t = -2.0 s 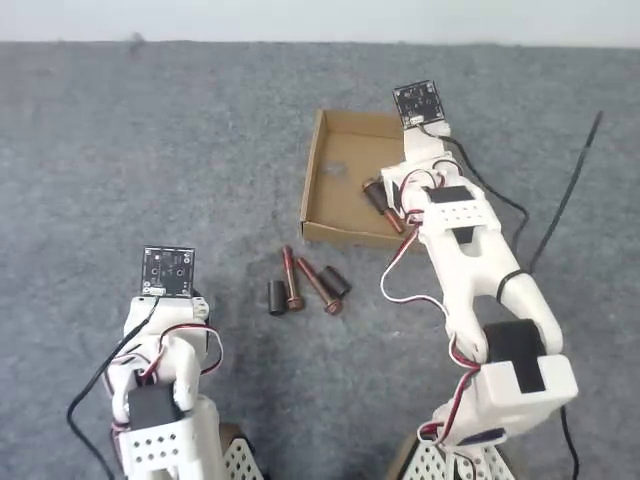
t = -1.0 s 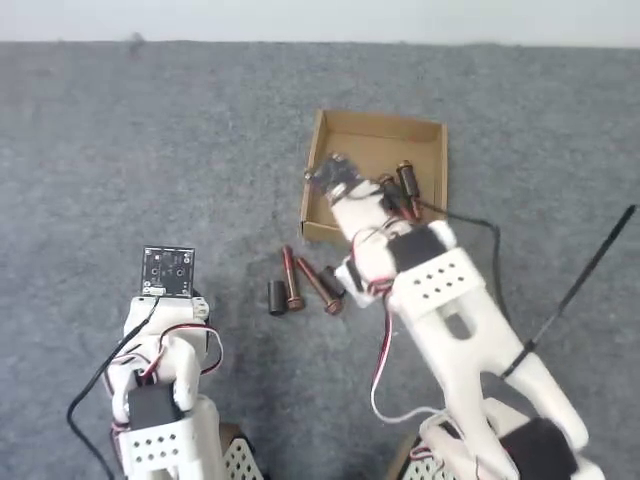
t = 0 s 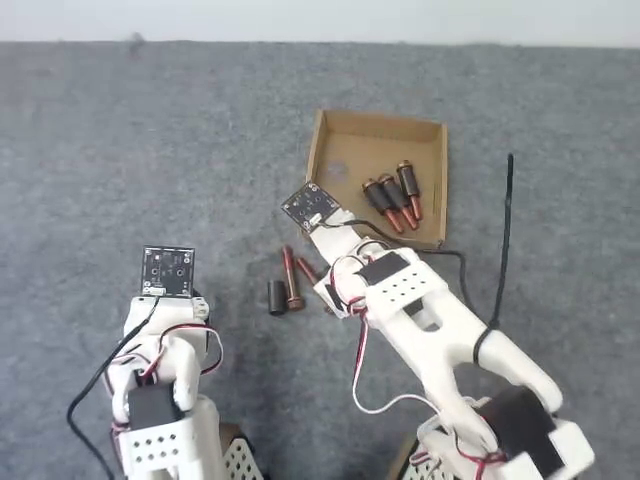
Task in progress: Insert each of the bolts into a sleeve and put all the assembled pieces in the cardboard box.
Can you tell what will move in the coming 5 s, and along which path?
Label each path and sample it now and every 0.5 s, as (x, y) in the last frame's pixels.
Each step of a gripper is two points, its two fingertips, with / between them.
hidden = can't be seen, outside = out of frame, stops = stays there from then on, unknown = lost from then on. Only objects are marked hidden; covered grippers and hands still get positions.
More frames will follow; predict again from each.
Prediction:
left gripper: (186, 297)/(193, 297) (186, 297)/(193, 297) (186, 297)/(193, 297) (186, 296)/(193, 296) (185, 291)/(192, 291) (184, 286)/(191, 286) (183, 276)/(190, 276) (201, 267)/(208, 270) (274, 294)/(281, 306) (284, 288)/(293, 316) (293, 286)/(298, 315)
right gripper: (328, 295)/(351, 275) (327, 292)/(348, 275) (326, 289)/(345, 274) (336, 289)/(354, 277) (394, 297)/(412, 291) (452, 306)/(470, 305) (486, 311)/(505, 313) stops

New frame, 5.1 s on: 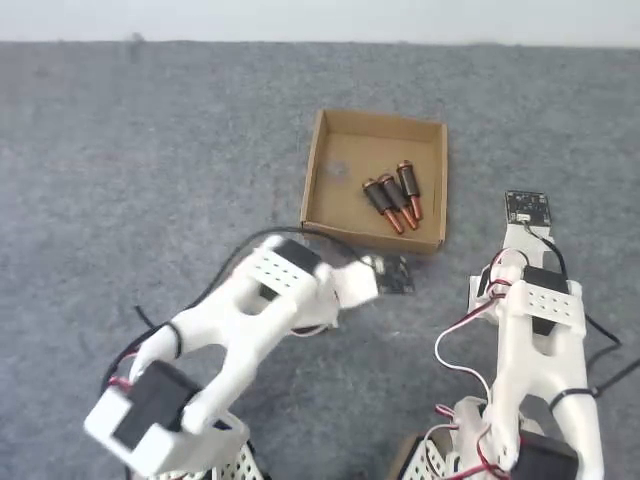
black sleeve: hidden hidden hidden hidden hidden hidden hidden hidden hidden (452, 156) (401, 142)
copper bolt: hidden hidden hidden hidden hidden hidden hidden hidden (163, 249) (158, 259) (157, 261)
left gripper: (295, 286)/(299, 315) (309, 283)/(312, 310) (319, 276)/(323, 303) (319, 283)/(323, 303) (318, 289)/(322, 303) (309, 279)/(314, 288) (293, 257)/(302, 264) (262, 240)/(273, 243) (169, 243)/(180, 238) (146, 251)/(157, 245) (145, 253)/(156, 247)
right gripper: (486, 308)/(505, 310) (486, 308)/(505, 310) (486, 307)/(505, 309) (486, 306)/(505, 308) (486, 305)/(505, 307) (486, 305)/(505, 307) (486, 304)/(505, 306) (486, 294)/(505, 296) (487, 245)/(507, 247) (451, 174)/(472, 171) (390, 143)/(413, 139)

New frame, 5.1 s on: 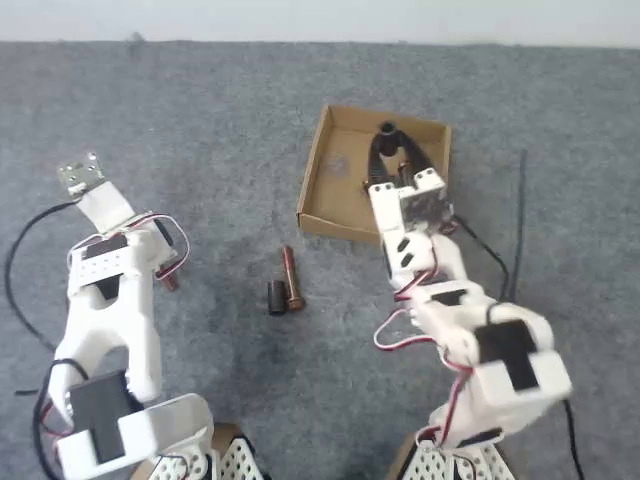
black sleeve: (388, 138) (362, 181) (336, 223) (310, 266) (310, 266) (310, 266) (310, 267) (307, 270) stops
copper bolt: (157, 261) (157, 261) (158, 261) (158, 261) (162, 230) (216, 189) (267, 195) (277, 209) (284, 221) (282, 226) (286, 236)
left gripper: (145, 253)/(156, 247) (145, 253)/(156, 247) (146, 253)/(157, 247) (146, 253)/(157, 247) (151, 221)/(162, 216) (211, 177)/(223, 178) (259, 180)/(272, 181) (266, 194)/(280, 195) (271, 207)/(286, 208) (263, 214)/(279, 212) (267, 224)/(284, 224)
right gripper: (377, 139)/(400, 135) (351, 184)/(373, 176) (326, 229)/(346, 218) (300, 274)/(319, 259) (300, 274)/(319, 259) (300, 274)/(319, 259) (300, 276)/(318, 261) (297, 279)/(316, 263) stops

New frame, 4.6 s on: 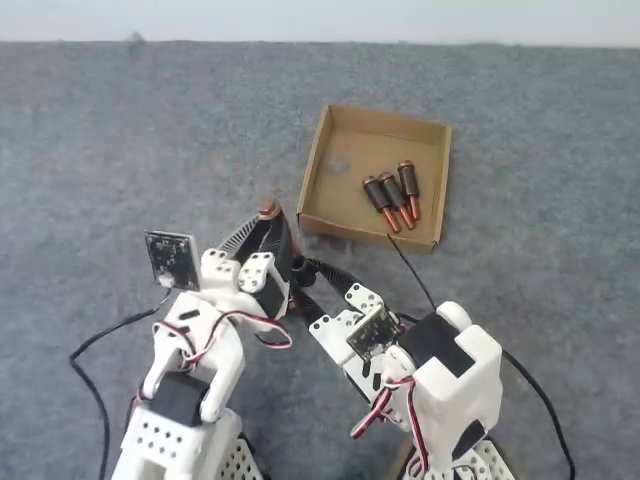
black sleeve: (303, 270) (304, 269) (304, 269) (304, 268) (305, 266) (306, 268) (307, 270) (314, 265) (319, 264) (325, 262) (334, 255)
copper bolt: (281, 227) (287, 238) (280, 234) (284, 235) (289, 242) (295, 252) (300, 259) (312, 263) (320, 266) (326, 263) (335, 256)
left gripper: (262, 215)/(278, 213) (268, 226)/(285, 227) (260, 222)/(276, 222) (266, 224)/(282, 224) (271, 231)/(288, 232) (277, 240)/(295, 241) (281, 248)/(300, 248) (285, 247)/(318, 251) (276, 240)/(319, 247) (241, 240)/(270, 243) (200, 254)/(208, 254)
right gripper: (293, 281)/(313, 263) (294, 279)/(314, 261) (294, 279)/(314, 261) (294, 278)/(313, 260) (295, 276)/(314, 258) (297, 277)/(316, 260) (298, 278)/(317, 260) (304, 273)/(324, 256) (309, 272)/(329, 255) (315, 268)/(335, 253) (324, 258)/(346, 246)

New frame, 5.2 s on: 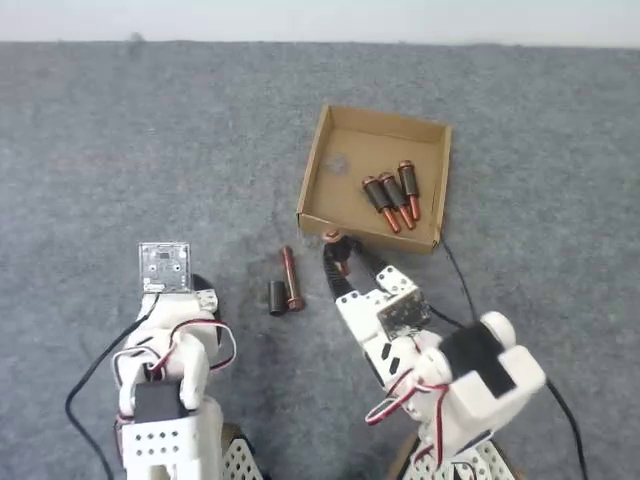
black sleeve: (339, 250) (365, 222) (394, 190) hidden hidden hidden hidden hidden (419, 169) stops
copper bolt: (339, 252) (365, 223) (396, 195) (405, 189) (414, 184) (421, 179) hidden hidden (421, 179) stops
left gripper: (189, 277)/(197, 277) (191, 281)/(199, 281) (191, 281)/(199, 281) (191, 281)/(199, 281) (191, 281)/(199, 281) (191, 281)/(199, 281) (191, 281)/(199, 281) (191, 281)/(199, 281) (186, 280)/(194, 280) (163, 276)/(171, 275) (153, 281)/(161, 280)
right gripper: (328, 253)/(351, 243) (353, 224)/(379, 216) (381, 195)/(406, 186) (391, 186)/(415, 179) (401, 178)/(423, 172) (409, 174)/(430, 169) (406, 189)/(431, 182) (405, 205)/(432, 196) (355, 267)/(380, 251) (303, 290)/(329, 272) (280, 295)/(305, 281)

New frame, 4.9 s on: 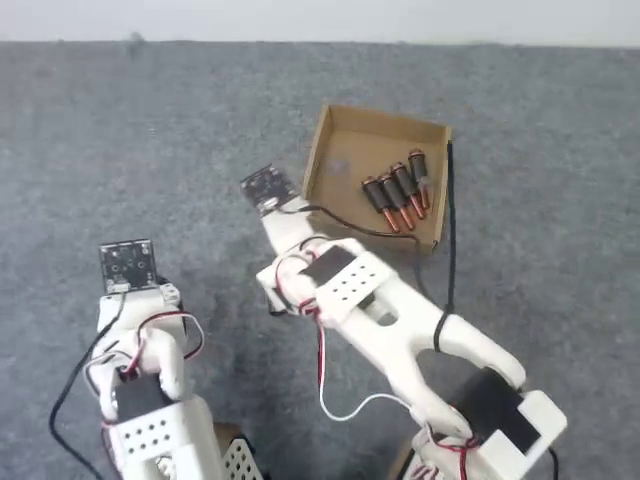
left gripper: (153, 279)/(161, 278) (152, 290)/(160, 289) (151, 299)/(159, 298) (153, 299)/(161, 298) (154, 299)/(162, 298) (154, 299)/(162, 298) (154, 299)/(162, 298) (159, 297)/(167, 297) (177, 292)/(187, 295) (216, 282)/(227, 293) (254, 272)/(268, 290)
right gripper: (280, 294)/(305, 280) (278, 297)/(304, 285) (276, 301)/(303, 290) (268, 302)/(294, 291) (267, 301)/(288, 293) (268, 302)/(286, 292) (275, 300)/(293, 289) (380, 289)/(399, 285) (461, 282)/(481, 284) (470, 286)/(490, 289) (479, 289)/(499, 293)

